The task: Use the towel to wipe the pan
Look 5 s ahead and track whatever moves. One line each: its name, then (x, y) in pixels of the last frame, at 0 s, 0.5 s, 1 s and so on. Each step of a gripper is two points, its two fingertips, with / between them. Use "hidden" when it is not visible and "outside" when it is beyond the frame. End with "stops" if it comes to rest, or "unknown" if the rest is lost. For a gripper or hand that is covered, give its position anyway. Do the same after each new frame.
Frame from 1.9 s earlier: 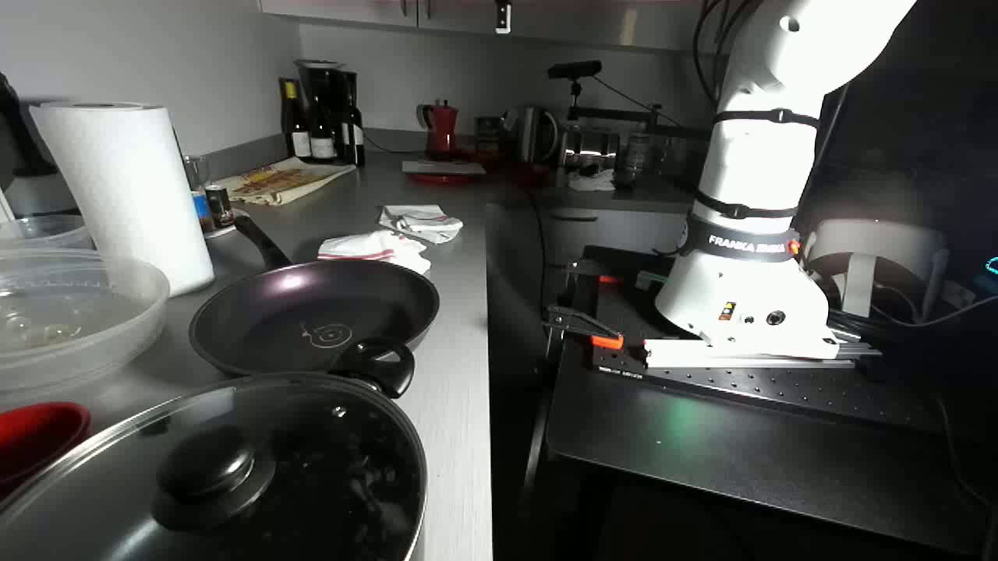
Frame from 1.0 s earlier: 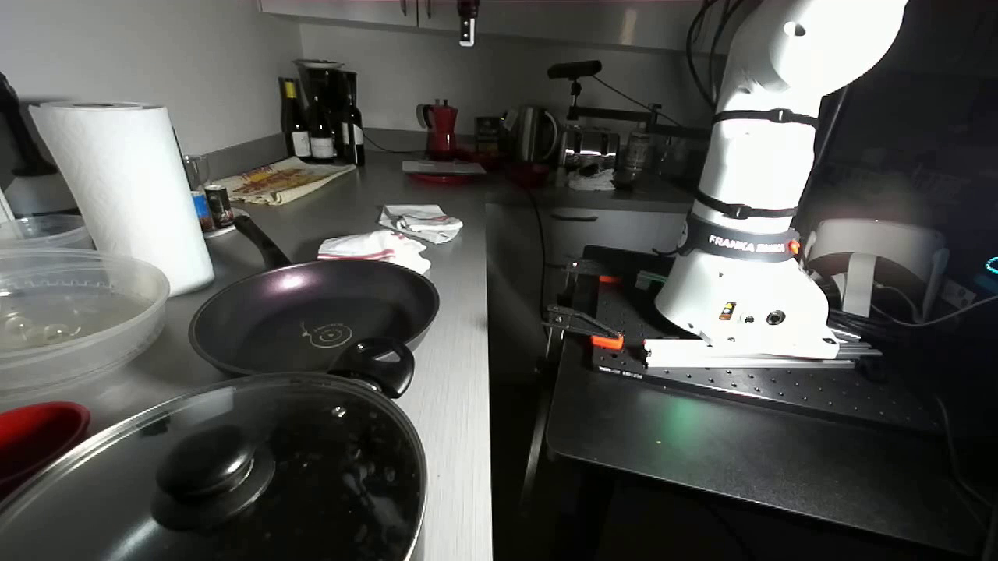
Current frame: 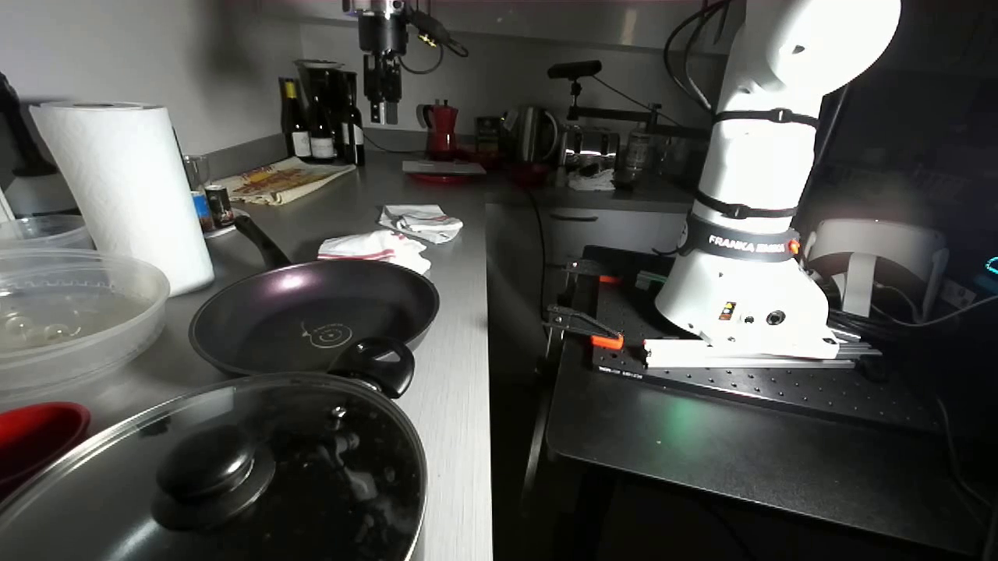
white towel with red stripes: (374, 252) (374, 252) (374, 252) (374, 252) (374, 252) (376, 252) (377, 252) (366, 244) (350, 217) (331, 180) (314, 179)
gripper: (393, 123)/(380, 126) (375, 160)/(357, 166) (365, 193)/(341, 202) (370, 219)/(342, 231) (387, 236)/(357, 249) (399, 245)/(369, 259) (391, 252)/(376, 259) (378, 250)/(374, 252) (359, 205)/(355, 207) (332, 147)/(329, 149) (292, 137)/(291, 138)

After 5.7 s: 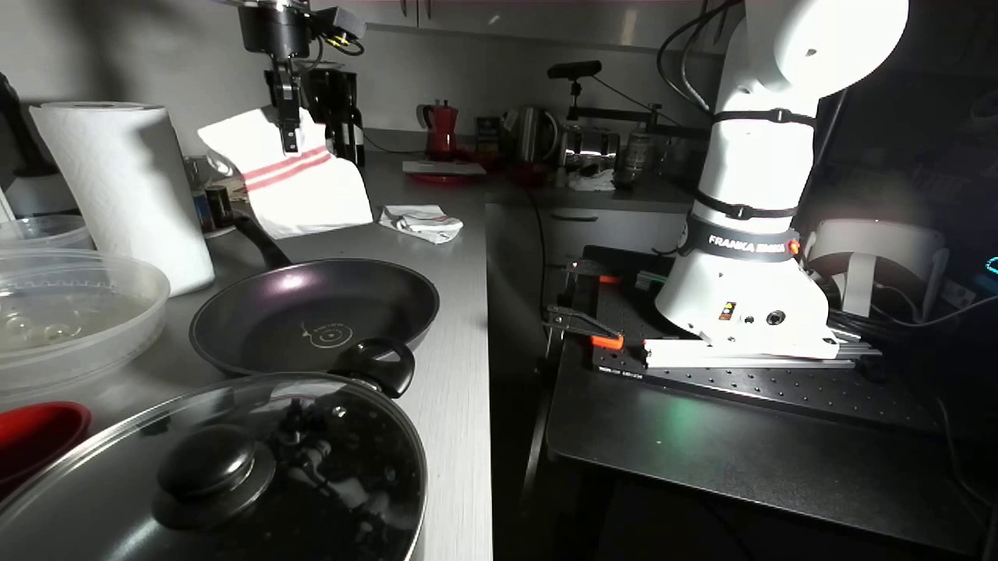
white towel with red stripes: (289, 176) (304, 211) (304, 248) (301, 295) (302, 310) (298, 320) (287, 335) (289, 343) (327, 341) (348, 321) (362, 298)
gripper: (292, 154)/(293, 155) (304, 191)/(306, 192) (301, 226)/(304, 228) (295, 273)/(300, 274) (301, 312)/(305, 314) (297, 312)/(301, 315) (279, 338)/(286, 340) (284, 358)/(292, 358) (322, 353)/(330, 354) (355, 333)/(361, 334) (353, 299)/(357, 302)

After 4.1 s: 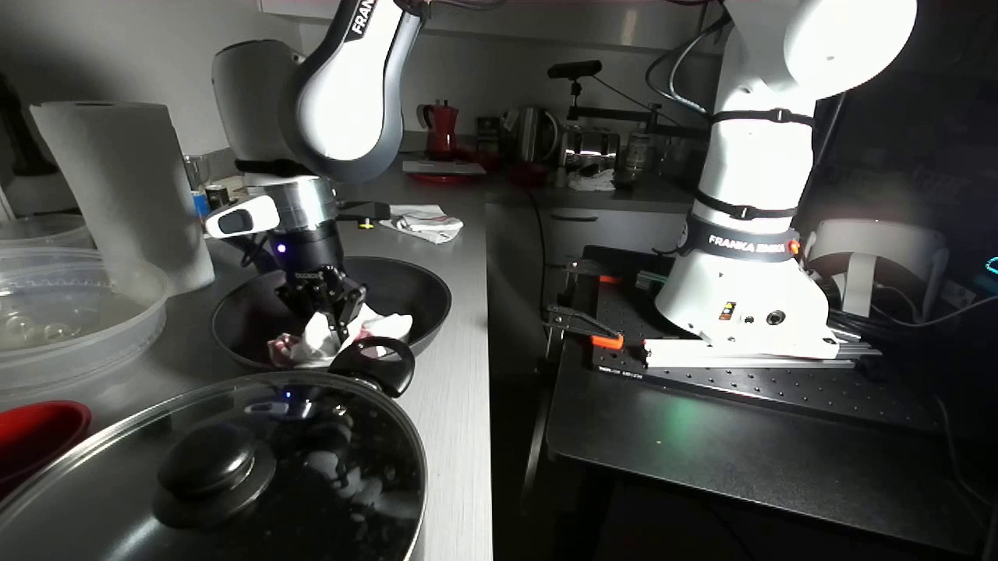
white towel with red stripes: (338, 338) (352, 315) (355, 298) (323, 307) (297, 327) (325, 332) (342, 326) (332, 291) (322, 257) (326, 239) (346, 239)
gripper: (334, 350)/(340, 351) (357, 323)/(362, 325) (350, 296)/(353, 299) (310, 305)/(314, 308) (268, 339)/(274, 342) (295, 358)/(303, 361) (347, 323)/(353, 325) (339, 287)/(343, 290) (300, 247)/(303, 251) (323, 187)/(325, 191) (363, 181)/(363, 184)

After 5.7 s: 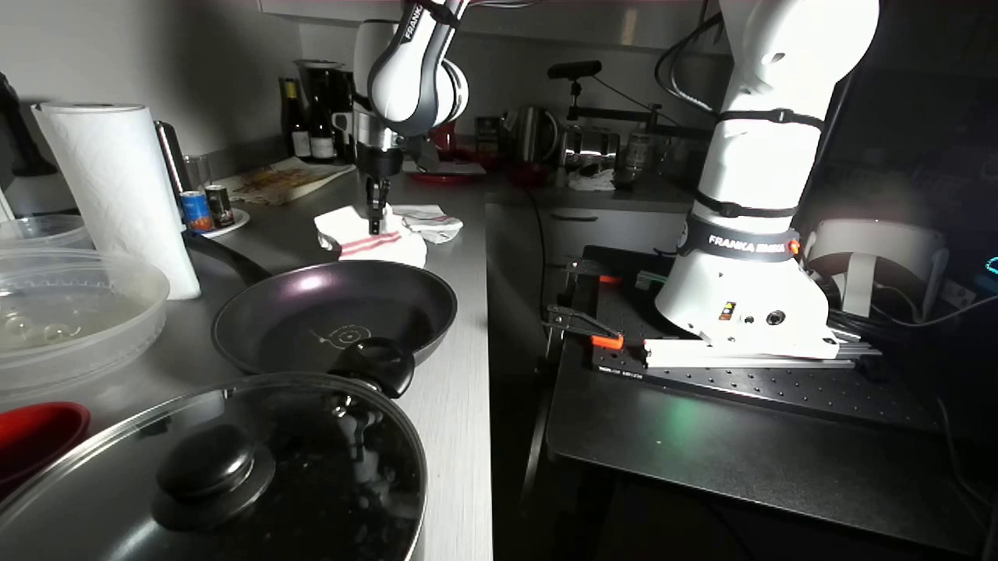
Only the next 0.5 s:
gripper: (374, 232)/(374, 234) (376, 254)/(376, 257)

